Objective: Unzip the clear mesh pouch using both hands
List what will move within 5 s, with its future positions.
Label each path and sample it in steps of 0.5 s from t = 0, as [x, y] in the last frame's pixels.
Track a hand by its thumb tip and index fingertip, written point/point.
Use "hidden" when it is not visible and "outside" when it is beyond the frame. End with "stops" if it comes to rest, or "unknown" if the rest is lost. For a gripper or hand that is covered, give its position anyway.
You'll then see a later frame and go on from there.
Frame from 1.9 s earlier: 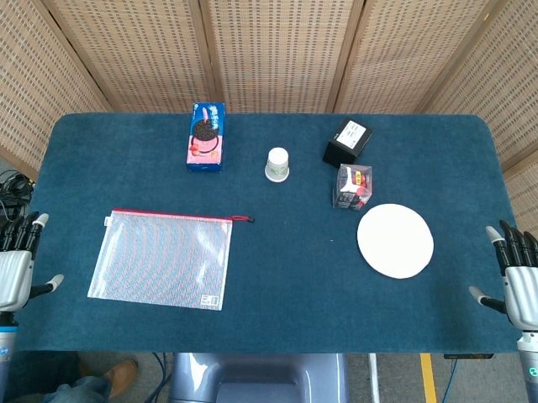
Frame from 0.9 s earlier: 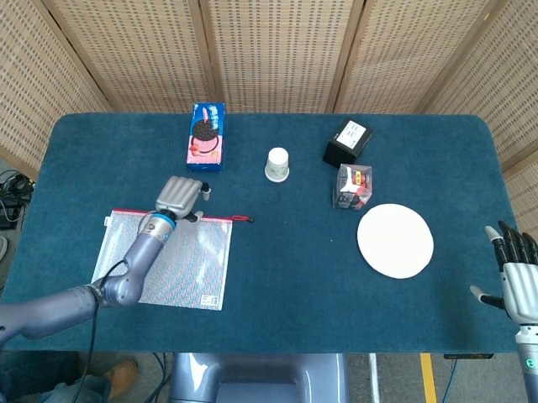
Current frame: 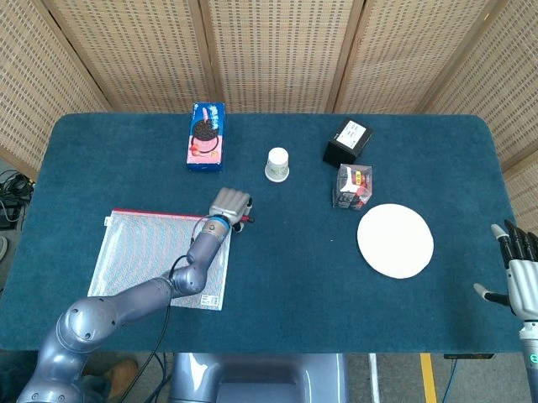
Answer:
clear mesh pouch with red zipper: [164, 259] [164, 259] [164, 259] [165, 259] [169, 257] [183, 250] [202, 244] [209, 243] [213, 243] [218, 243] [220, 243]
left robot hand: [244, 222]/[250, 210] [246, 222]/[250, 216] [246, 223]/[250, 217] [245, 222]/[248, 216] [241, 215]/[243, 208] [242, 202]/[243, 196] [253, 194]/[254, 188] [258, 194]/[259, 188] [262, 194]/[262, 187] [267, 195]/[267, 187] [268, 195]/[268, 187]
right robot hand: [475, 285]/[493, 226] [475, 285]/[493, 226] [475, 285]/[493, 226] [474, 286]/[492, 226] [460, 283]/[475, 222] [420, 269]/[424, 210] [358, 249]/[353, 203] [306, 236]/[303, 201] [279, 229]/[278, 201] [265, 221]/[268, 197] [259, 218]/[267, 192]

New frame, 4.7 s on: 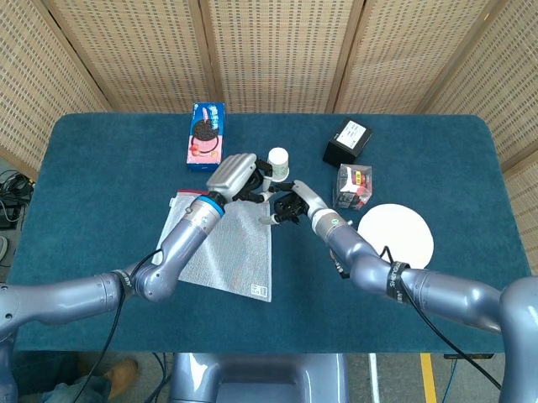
clear mesh pouch with red zipper: [219, 243] [220, 243] [221, 243] [223, 240] [225, 240] [227, 239] [233, 241] [239, 243] [242, 238] [245, 224] [248, 208]
left robot hand: [268, 195]/[268, 187] [268, 195]/[268, 187] [268, 195]/[268, 187] [265, 194]/[266, 187] [263, 193]/[264, 186] [258, 189]/[259, 183] [253, 186]/[254, 180] [248, 183]/[250, 177] [241, 181]/[243, 175] [224, 177]/[226, 171] [198, 168]/[200, 162]
right robot hand: [261, 220]/[266, 194] [257, 217]/[268, 191] [257, 210]/[269, 191] [263, 205]/[269, 191] [264, 203]/[268, 191] [263, 203]/[268, 190] [264, 199]/[269, 188] [265, 195]/[270, 182] [267, 191]/[271, 178] [274, 179]/[280, 166] [287, 171]/[292, 157]

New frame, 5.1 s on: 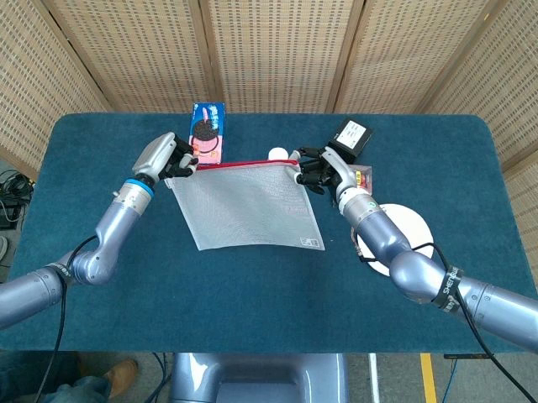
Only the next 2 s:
clear mesh pouch with red zipper: [248, 206] [258, 192] [266, 185] [289, 181] [282, 192]
left robot hand: [194, 167]/[196, 161] [170, 159]/[171, 153] [165, 156]/[166, 150] [181, 154]/[162, 104] [151, 157]/[129, 98]
right robot hand: [288, 170]/[293, 156] [310, 160]/[316, 147] [324, 154]/[330, 141] [319, 171]/[341, 120] [347, 183]/[367, 120]

